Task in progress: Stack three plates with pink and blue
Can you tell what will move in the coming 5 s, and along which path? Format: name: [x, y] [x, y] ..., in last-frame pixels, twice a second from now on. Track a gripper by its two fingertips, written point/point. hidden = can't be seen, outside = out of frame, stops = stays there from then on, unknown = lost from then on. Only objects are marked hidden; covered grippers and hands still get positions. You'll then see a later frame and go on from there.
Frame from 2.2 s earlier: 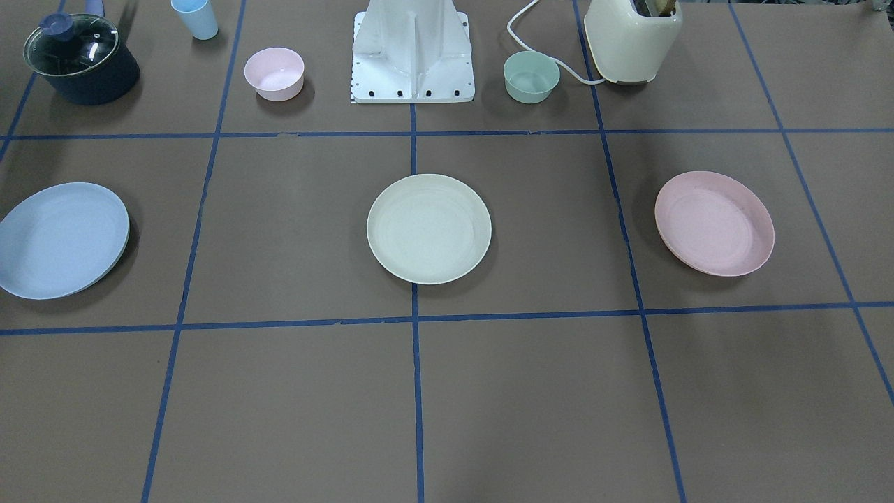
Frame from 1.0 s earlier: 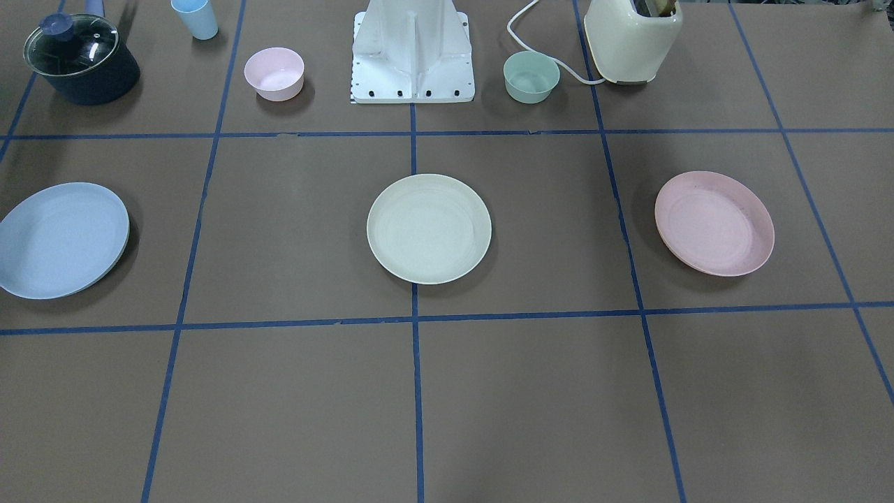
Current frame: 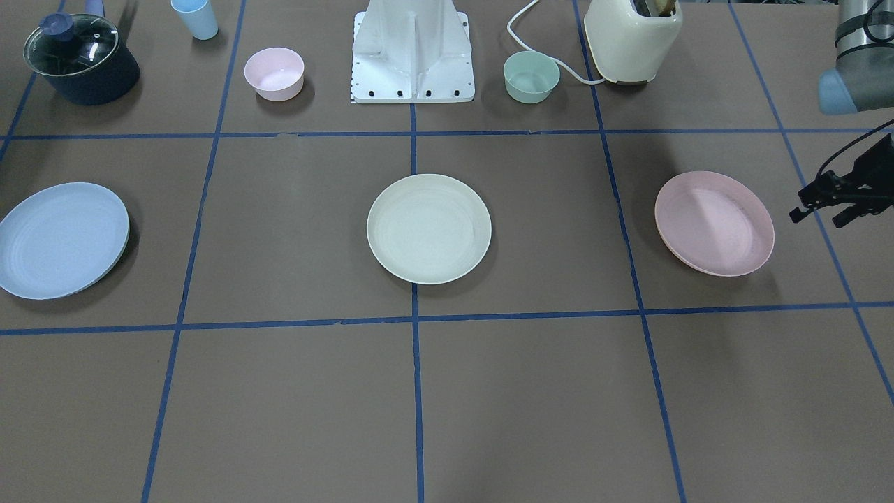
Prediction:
pink plate: [714, 224] [713, 224] [712, 224] [711, 223] [708, 220] [706, 217] [705, 214] [697, 210] [671, 208] [652, 207] [632, 206]
robot's left gripper: [819, 223]/[779, 218] [785, 220]/[749, 215] [765, 221]/[759, 220] [765, 221]/[757, 220] [764, 221]/[753, 220] [758, 220]/[757, 220] [763, 214]/[761, 214] [757, 200]/[755, 200] [721, 196]/[719, 196] [694, 192]/[692, 192] [693, 192]/[691, 192]
robot's right gripper: outside outside outside outside outside outside outside outside outside [8, 248]/outside [2, 248]/outside

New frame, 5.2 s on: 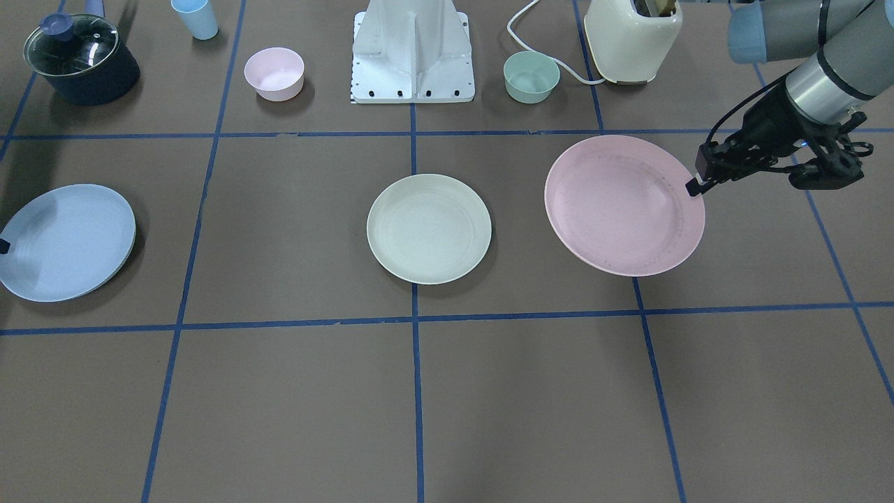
pink plate: [624, 205] [547, 211] [470, 216] [443, 220] [436, 223] [430, 226] stops
blue plate: [67, 243] [64, 232] [61, 221] [92, 225] [137, 236] [183, 247] [308, 227] [388, 210] [426, 202] [428, 213] [429, 224]
robot's left gripper: [691, 192]/[689, 192] [622, 191]/[620, 191] [524, 200]/[523, 200] [492, 195]/[490, 195] [495, 196]/[476, 197] [540, 205]/[497, 208] [612, 202]/[564, 200] [682, 211]/[632, 207] [764, 218]/[710, 211] [781, 218]/[726, 212] [782, 218]/[727, 212]
robot's right gripper: outside outside outside outside outside [94, 250]/[92, 251] [249, 238]/[247, 239] [345, 204]/[343, 205] [372, 209]/[370, 209] [366, 221]/[364, 221] [373, 222]/[351, 225]

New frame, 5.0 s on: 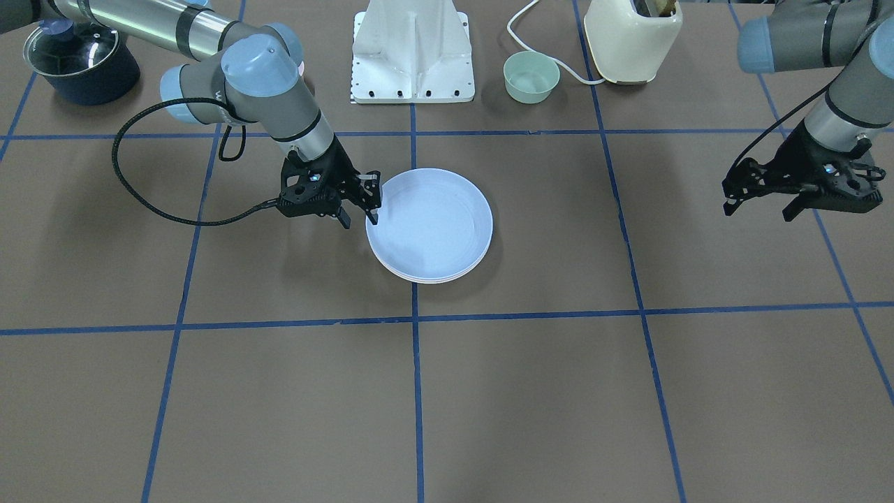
robot's left gripper: [783, 218]/[728, 212] [827, 221]/[769, 214] outside/[878, 196] outside outside outside outside stops
robot's right gripper: [373, 222]/[349, 225] [326, 232]/[275, 233] [181, 238]/[119, 245] [17, 223]/outside outside outside outside outside stops

